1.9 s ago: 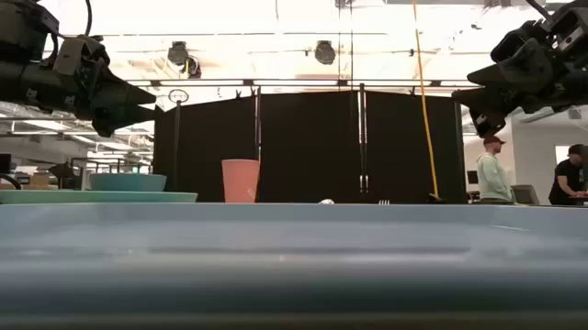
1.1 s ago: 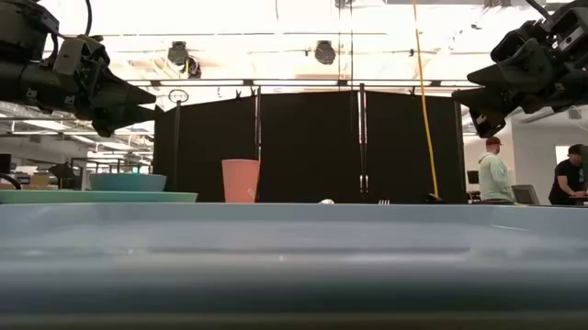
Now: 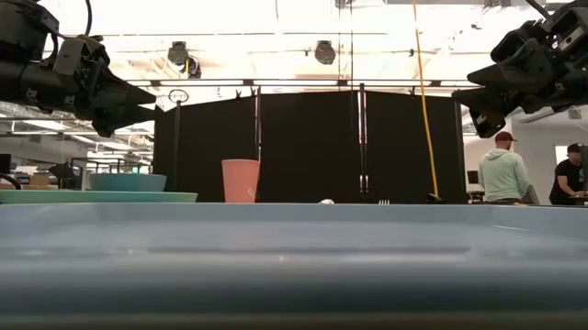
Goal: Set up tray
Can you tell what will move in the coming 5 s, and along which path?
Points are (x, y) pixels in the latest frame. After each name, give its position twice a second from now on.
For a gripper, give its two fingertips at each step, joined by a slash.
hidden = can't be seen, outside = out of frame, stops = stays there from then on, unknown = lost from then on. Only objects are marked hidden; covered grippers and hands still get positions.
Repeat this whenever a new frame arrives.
pink cup: (241, 182) (241, 182) (241, 182) (241, 182) (241, 182) (241, 182) (241, 182) (241, 182) (238, 182) (224, 174) (196, 152)
left gripper: (158, 115)/(156, 98) (158, 115)/(156, 98) (158, 115)/(156, 98) (159, 104)/(158, 94) (173, 109)/(176, 103) (194, 130)/(204, 124) (212, 151)/(228, 144) (212, 164)/(233, 157) (212, 171)/(229, 166) (203, 164)/(214, 160) (174, 133)/(183, 130)
right gripper: (451, 94)/(467, 76) (451, 94)/(467, 76) (448, 94)/(463, 76) (445, 93)/(458, 77) (442, 94)/(453, 79) (439, 95)/(448, 83) (437, 96)/(445, 86) stops

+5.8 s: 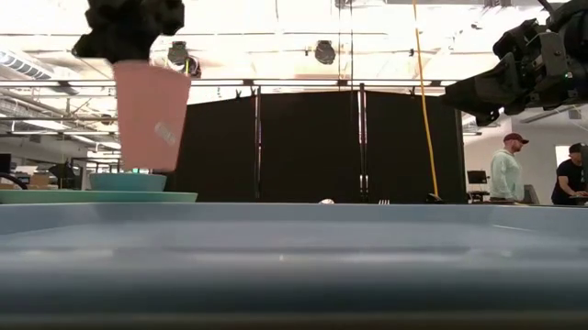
pink cup: (151, 116) (145, 135) (139, 153) (140, 164) (144, 169) (144, 169) (144, 169) (144, 169) (144, 169) (144, 167) (141, 161)
green plate: (94, 199) (94, 199) (94, 199) (94, 199) (94, 199) (94, 199) (94, 199) (94, 199) (94, 197) (97, 188) (108, 167)
left gripper: (127, 82)/(134, 81) (122, 100)/(130, 99) (117, 117)/(126, 117) (134, 122)/(143, 121) (165, 120)/(174, 117) (136, 114)/(143, 112) (61, 134)/(73, 136) (21, 159)/(29, 161) (3, 188)/(7, 188) (8, 199)/(16, 196) (8, 205)/(20, 197)

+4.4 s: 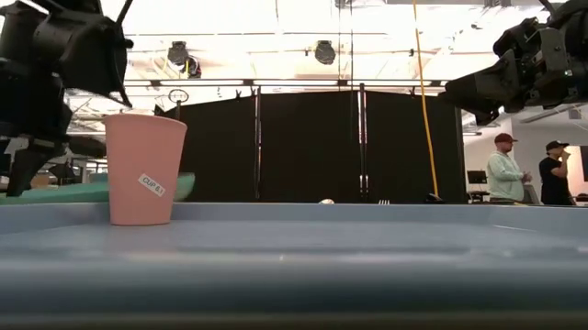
pink cup: (144, 169) (141, 161) (140, 160) (140, 160) (140, 160) (140, 160) (140, 160) (140, 160) (132, 163) (123, 165) (124, 166)
green plate: (95, 193) (106, 166) (116, 169) (168, 181) (203, 152) (258, 62) (317, 21) (363, 60) (335, 81) (306, 102) (279, 133)
left gripper: (8, 197)/(15, 195) (9, 206)/(20, 198) (5, 203)/(20, 192) (78, 182)/(85, 173) (126, 143)/(132, 135) (181, 57)/(189, 53) (207, 26)/(216, 22) (191, 92)/(200, 78) (188, 106)/(198, 94) (185, 120)/(196, 110) (187, 135)/(199, 128)
right gripper: (437, 95)/(446, 84) (437, 91)/(445, 80) (436, 88)/(445, 76) (436, 88)/(445, 76) (436, 88)/(445, 76) (436, 88)/(445, 76) (436, 88)/(445, 76) (436, 88)/(445, 76) (436, 86)/(445, 74) stops

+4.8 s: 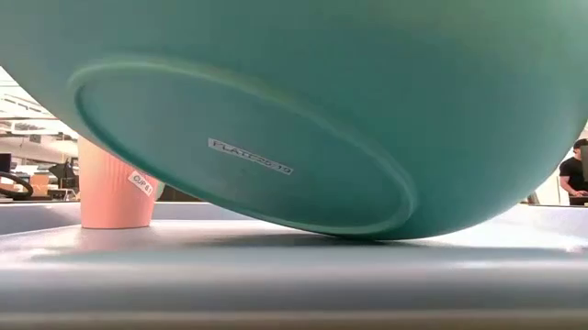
pink cup: (119, 167) (132, 165) (144, 164) (149, 168) (150, 168) (156, 169) hidden hidden hidden (156, 169) (156, 169)
green plate: (289, 115) (264, 162) (248, 190) (248, 190) (248, 190) (248, 190) (227, 188) (205, 186) (182, 186) stops
left gripper: (184, 128)/(195, 119) (191, 146)/(206, 142) (192, 154)/(211, 156) (176, 147)/(194, 152) (236, 110)/(243, 115) (284, 92)/(292, 92) (262, 124)/(274, 126) (240, 157)/(255, 160) (219, 186)/(237, 191) (250, 29)/(258, 28) (187, 73)/(195, 74)

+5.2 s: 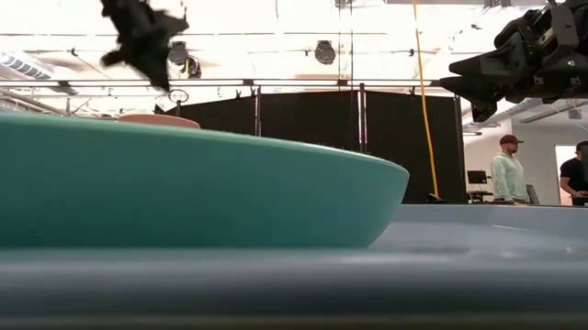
blue bowl: hidden hidden hidden hidden hidden hidden (145, 106) (183, 23) (121, 44) (115, 90) (119, 110)
left gripper: (162, 90)/(169, 92) (142, 153)/(160, 152) (143, 174)/(167, 174) (146, 178)/(164, 178) (148, 182)/(161, 182) (151, 186)/(158, 186) (165, 93)/(171, 95) (202, 0)/(210, 0) outside (78, 3)/(57, 5) (133, 41)/(94, 46)

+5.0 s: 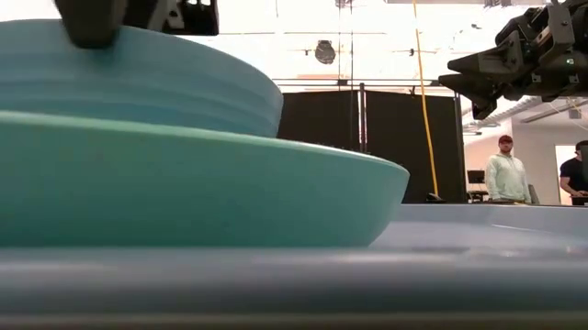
left gripper: (133, 41)/(94, 46) outside outside (142, 96)/(152, 87) (147, 105)/(149, 92) stops
right gripper: (437, 80)/(447, 65) (437, 82)/(447, 68) (437, 81)/(446, 66) (436, 79)/(446, 65) (433, 82)/(441, 71) (433, 82)/(441, 68) (454, 124)/(458, 110) (517, 176)/(528, 182) (571, 206)/(586, 210) (556, 210)/(571, 212) (503, 209)/(517, 212)

